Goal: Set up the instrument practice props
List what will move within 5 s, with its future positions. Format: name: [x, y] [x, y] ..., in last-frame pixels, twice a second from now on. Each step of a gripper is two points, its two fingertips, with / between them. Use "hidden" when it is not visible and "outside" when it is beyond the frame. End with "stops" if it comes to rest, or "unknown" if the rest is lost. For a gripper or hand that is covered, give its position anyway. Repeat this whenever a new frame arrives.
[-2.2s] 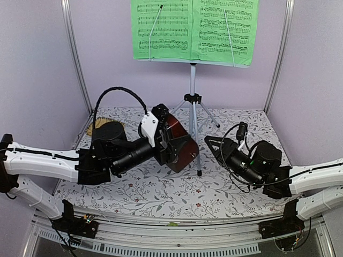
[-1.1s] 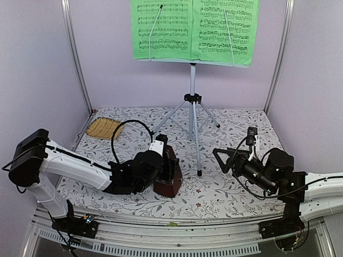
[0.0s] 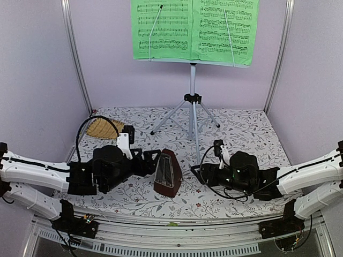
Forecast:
brown wooden metronome: [168, 175] [168, 175] [169, 175] [171, 175] [173, 176] [173, 176] [172, 175] [176, 187] [181, 192] stops
clear plastic metronome cover: [165, 171] [165, 171] [166, 171] [171, 171] [174, 171] [174, 171] [173, 171] [182, 183] [188, 187] stops
robot's left gripper: [142, 150]/[159, 151] [146, 161]/[147, 161] [156, 175]/[156, 175] [163, 181]/[164, 181] [146, 161]/[158, 160] [135, 144]/[150, 142] [137, 134]/[153, 134] [159, 133]/[168, 147] [176, 154]/[177, 173] [180, 162]/[179, 183] [185, 170]/[183, 186]
robot's right gripper: [192, 168]/[201, 168] [184, 168]/[184, 168] [179, 165]/[179, 165] [176, 151]/[185, 150] [175, 156]/[192, 149] [161, 168]/[180, 159] [165, 168]/[176, 162] [175, 183]/[182, 172] [184, 190]/[188, 173] [184, 190]/[188, 169] [188, 191]/[193, 172]

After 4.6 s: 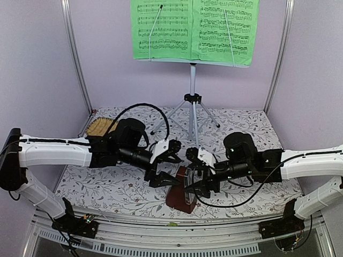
robot's left gripper: [181, 163]/[180, 184] [185, 170]/[184, 185] stops
robot's right gripper: [184, 190]/[188, 169] [188, 191]/[192, 172] [187, 190]/[191, 175] [188, 188]/[191, 176] [190, 188]/[194, 176] [187, 188]/[190, 175] [185, 188]/[188, 175] [188, 186]/[190, 175] [188, 186]/[191, 175] stops

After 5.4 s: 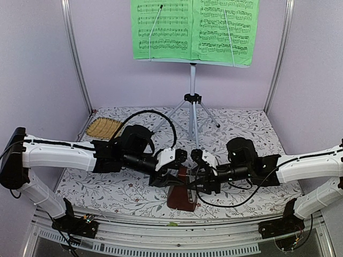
clear plastic metronome cover: [191, 186] [196, 184] [197, 177] [224, 164] [237, 159] [238, 159] [237, 158] [237, 158] [237, 158] hidden hidden
robot's right gripper: [188, 185]/[190, 174] [192, 184]/[195, 173] [193, 174]/[196, 163] [218, 155]/[227, 151] [237, 155]/[247, 155] [235, 156]/[245, 156] [232, 151]/[246, 153] [221, 149]/[231, 146] [197, 178]/[199, 173] [187, 177]/[187, 176] [185, 177]/[185, 177]

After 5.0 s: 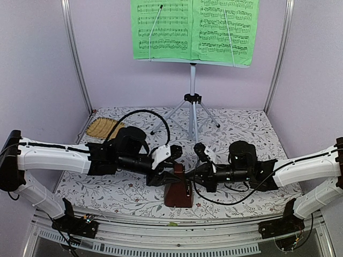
robot's left gripper: [179, 167]/[180, 180] [179, 168]/[180, 180] [179, 168]/[180, 180] [179, 168]/[180, 180] [179, 168]/[180, 180] [179, 168]/[180, 180] [179, 168]/[180, 181] [179, 168]/[180, 181] [179, 169]/[181, 181] [179, 160]/[183, 184] [161, 142]/[168, 165]
robot's right gripper: [185, 177]/[185, 177] [186, 176]/[186, 176] [186, 173]/[188, 170] [186, 175]/[186, 174] [186, 172]/[189, 169] [188, 169]/[193, 164] [188, 166]/[194, 162] [192, 158]/[201, 155] [196, 146]/[212, 143] [210, 135]/[227, 134] [229, 130]/[247, 131]

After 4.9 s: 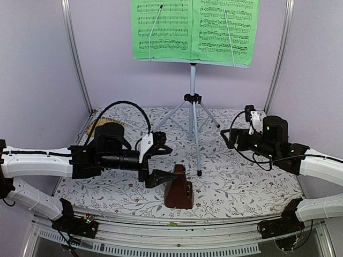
robot's left gripper: [172, 151]/[177, 176] [132, 126]/[146, 135] [105, 125]/[121, 122] [94, 128]/[110, 123] [86, 134]/[104, 129] [75, 135]/[94, 131] [71, 141]/[89, 138] [75, 132]/[93, 130] stops
robot's right gripper: [222, 132]/[239, 131] [250, 125]/[267, 130] [267, 128]/[284, 134] [266, 134]/[283, 137] [263, 131]/[280, 132] stops

